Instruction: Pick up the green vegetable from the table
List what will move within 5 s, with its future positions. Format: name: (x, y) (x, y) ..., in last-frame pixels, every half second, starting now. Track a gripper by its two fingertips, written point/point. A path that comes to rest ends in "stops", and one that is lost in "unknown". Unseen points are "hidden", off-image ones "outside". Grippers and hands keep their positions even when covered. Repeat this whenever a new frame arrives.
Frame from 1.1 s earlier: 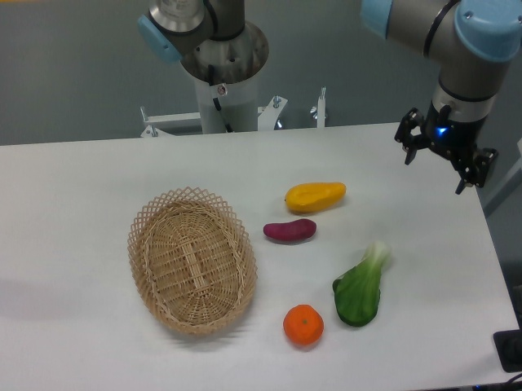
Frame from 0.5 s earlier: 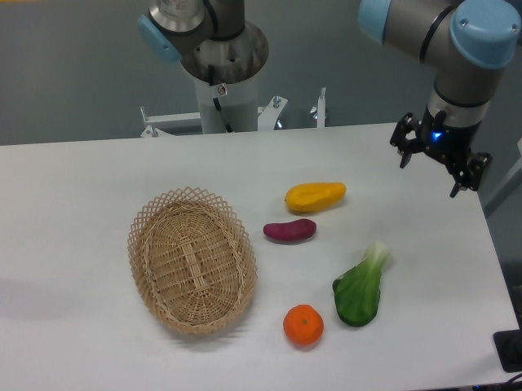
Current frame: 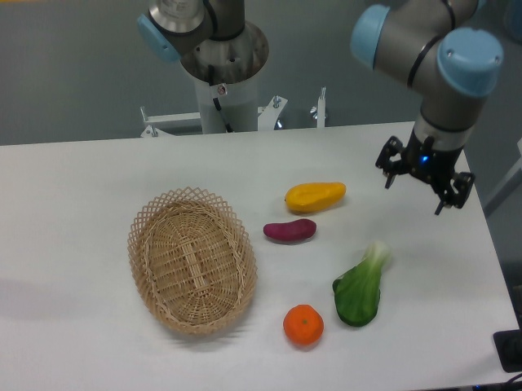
green bok choy: (360, 288) (360, 288) (360, 288) (360, 288) (360, 288) (360, 288) (365, 285) (372, 280) (372, 245) (382, 216) (384, 213)
gripper: (436, 209)/(390, 186) (416, 244)/(375, 221) (395, 254)/(358, 230) (395, 258)/(358, 235) (392, 260)/(356, 237) (390, 265)/(355, 241) (384, 263)/(368, 253) (405, 255)/(388, 245) (395, 216)/(377, 205) (416, 187)/(398, 175) (416, 186)/(397, 175)

